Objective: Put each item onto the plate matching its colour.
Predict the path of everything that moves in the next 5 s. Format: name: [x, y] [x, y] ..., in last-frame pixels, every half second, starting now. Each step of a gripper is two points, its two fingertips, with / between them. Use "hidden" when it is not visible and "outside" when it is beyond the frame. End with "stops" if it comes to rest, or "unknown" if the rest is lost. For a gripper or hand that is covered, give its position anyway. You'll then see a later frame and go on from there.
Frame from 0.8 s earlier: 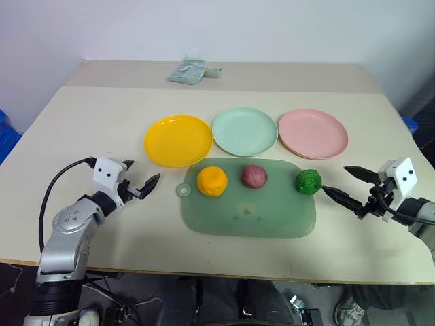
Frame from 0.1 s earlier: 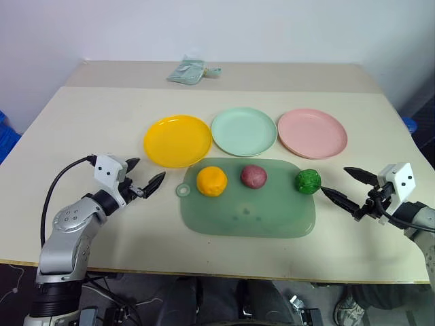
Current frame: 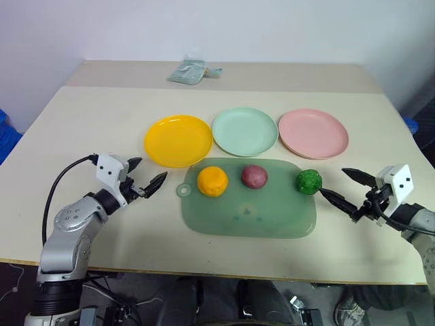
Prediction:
orange fruit: [212, 181] [212, 181] [190, 154] [168, 127] [160, 131] [160, 136] stops
purple-red round fruit: [254, 177] [254, 177] [254, 177] [254, 177] [254, 176] [254, 175] [279, 153] [309, 133] [309, 135] [301, 134] [307, 133]
green round vegetable: [309, 181] [309, 181] [309, 181] [309, 181] [309, 181] [309, 181] [309, 181] [310, 182] [310, 182] [294, 156] [259, 131]
left gripper: [142, 158]/[168, 172] [182, 169]/[198, 193] [168, 148]/[188, 164] [154, 127]/[177, 135] [162, 141]/[184, 153] [187, 162]/[204, 184] [204, 175]/[220, 202] [209, 180]/[224, 208] [206, 181]/[221, 209] [200, 173]/[216, 200] [187, 161]/[208, 184]
right gripper: [341, 169]/[319, 189] [317, 157]/[297, 183] [303, 157]/[283, 184] [288, 157]/[269, 185] [273, 158]/[256, 182] [260, 161]/[247, 179] [279, 141]/[268, 156] [310, 125]/[294, 142] [317, 148]/[297, 167] [301, 146]/[287, 161] [272, 116]/[254, 136]

